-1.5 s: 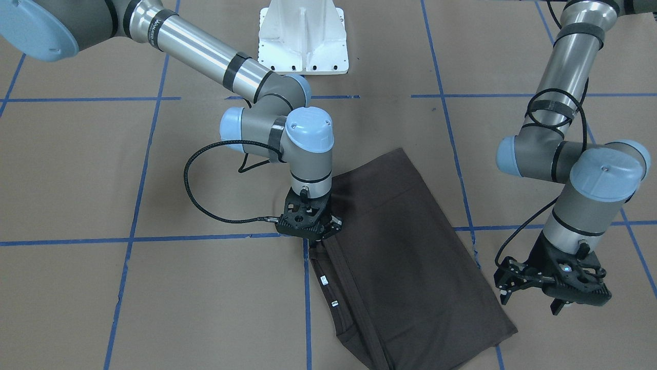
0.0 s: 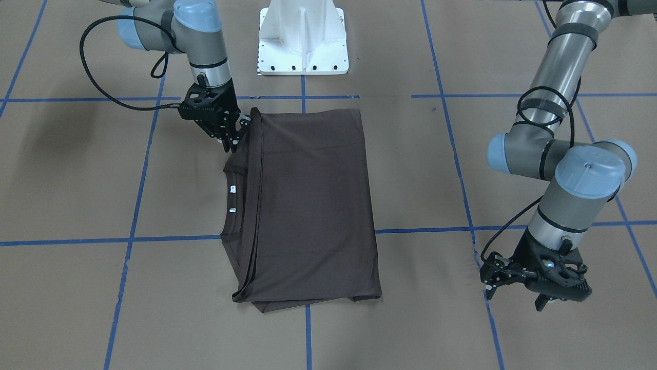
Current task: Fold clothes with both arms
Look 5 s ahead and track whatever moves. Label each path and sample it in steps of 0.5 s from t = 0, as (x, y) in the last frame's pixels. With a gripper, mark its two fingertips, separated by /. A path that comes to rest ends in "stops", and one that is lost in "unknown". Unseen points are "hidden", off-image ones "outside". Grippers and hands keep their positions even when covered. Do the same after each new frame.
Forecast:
robot's left gripper: (535, 307)/(489, 296) (534, 307)/(488, 296) (535, 307)/(489, 296) (535, 306)/(489, 295) (536, 305)/(490, 294) (535, 305)/(490, 294) (531, 303)/(486, 293) (527, 301)/(483, 291) (486, 269)/(446, 258) (419, 175)/(389, 168) (371, 131)/(352, 128)
robot's right gripper: (233, 152)/(231, 151) (260, 134)/(230, 135) (272, 114)/(244, 118) (264, 114)/(255, 117) (262, 114)/(253, 116) (257, 115)/(257, 115) (241, 114)/(241, 114) (239, 113)/(237, 114) (258, 107)/(233, 111) (257, 112)/(223, 116) (254, 115)/(221, 118)

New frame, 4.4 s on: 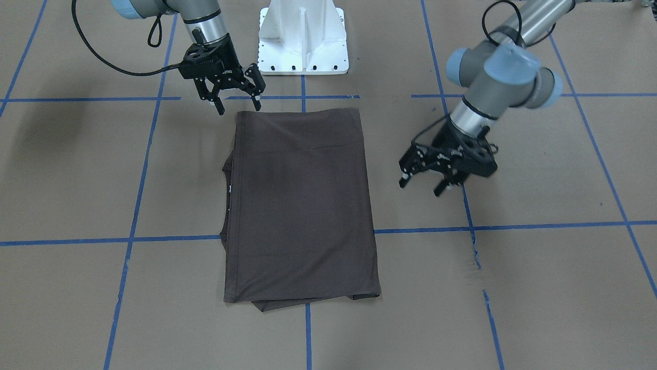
robot's left gripper: (435, 197)/(402, 188) (381, 140)/(359, 137) (361, 120)/(347, 120) (361, 120)/(348, 120) (359, 118)/(345, 118) (356, 117)/(345, 117) (353, 113)/(343, 113) (346, 111)/(345, 111) stops
robot's right gripper: (258, 111)/(224, 115) (255, 115)/(222, 118) (254, 116)/(221, 118) (254, 116)/(221, 118) (253, 117)/(220, 119) (252, 117)/(219, 119) (252, 117)/(219, 119) (252, 118)/(220, 120) (257, 120)/(229, 118) (263, 121)/(239, 115) (265, 124)/(242, 116)

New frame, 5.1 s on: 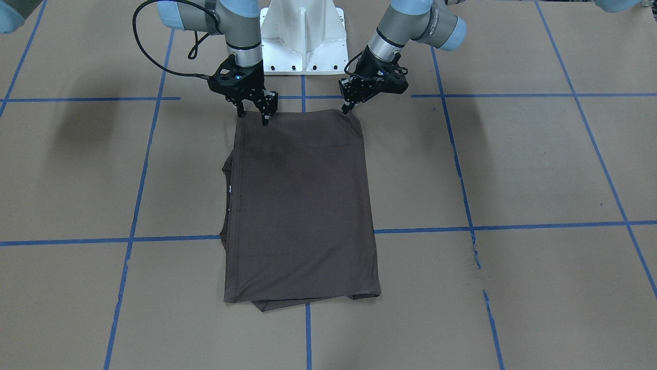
dark brown T-shirt: (301, 208) (301, 208) (301, 208) (301, 208) (302, 208) (302, 196) (303, 159) (304, 140) (305, 161) (305, 177) (305, 180)
robot's left gripper: (345, 113)/(344, 113) (345, 113)/(344, 113) (345, 113)/(344, 113) (345, 113)/(344, 113) (345, 112)/(344, 112) (344, 103)/(343, 103) (348, 51)/(346, 51) (347, 50)/(346, 50) (356, 110)/(354, 110) (360, 153)/(359, 153) (363, 185)/(361, 185)
robot's right gripper: (265, 124)/(242, 117) (267, 128)/(246, 120) (271, 130)/(252, 122) (270, 130)/(256, 123) (265, 129)/(261, 127) (267, 120)/(265, 119) (264, 73)/(262, 72) (258, 71)/(256, 70) (258, 115)/(256, 114) (266, 158)/(264, 157) (271, 181)/(269, 180)

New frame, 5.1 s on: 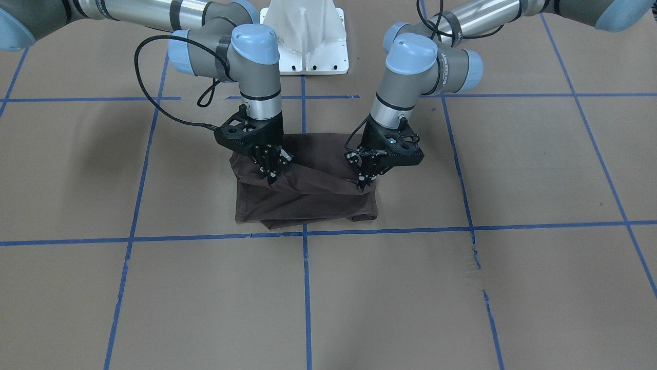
robot's left gripper: (363, 187)/(362, 187) (365, 193)/(364, 193) (364, 193)/(363, 193) (378, 192)/(354, 191) (387, 191)/(352, 189) (387, 191)/(352, 188) (387, 191)/(352, 188) (387, 194)/(352, 192) (386, 207)/(351, 208) (423, 228)/(387, 229) (459, 242)/(420, 241)
robot's right gripper: (272, 182)/(270, 181) (270, 189)/(268, 188) (268, 197)/(265, 195) (287, 194)/(266, 187) (303, 181)/(269, 174) (287, 200)/(251, 195) (258, 230)/(221, 224) (238, 249)/(198, 242) (237, 248)/(196, 242) (235, 248)/(193, 242) (232, 246)/(191, 241)

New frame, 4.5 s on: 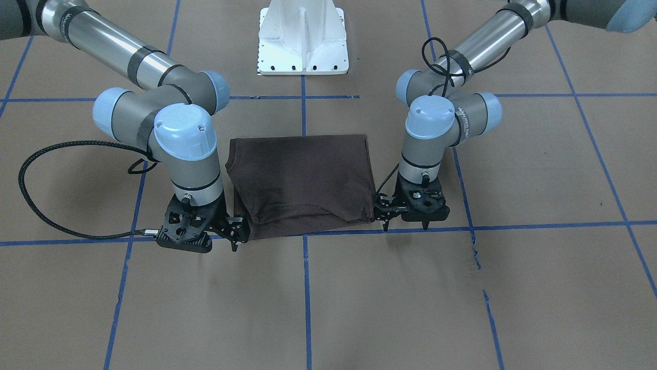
robot's left gripper: (424, 229)/(388, 229) (460, 242)/(420, 241) (505, 205)/(463, 195) (642, 156)/(594, 144) outside outside outside outside stops
robot's right gripper: (235, 248)/(193, 242) (232, 246)/(190, 241) (138, 225)/(90, 227) outside outside outside outside outside outside outside outside

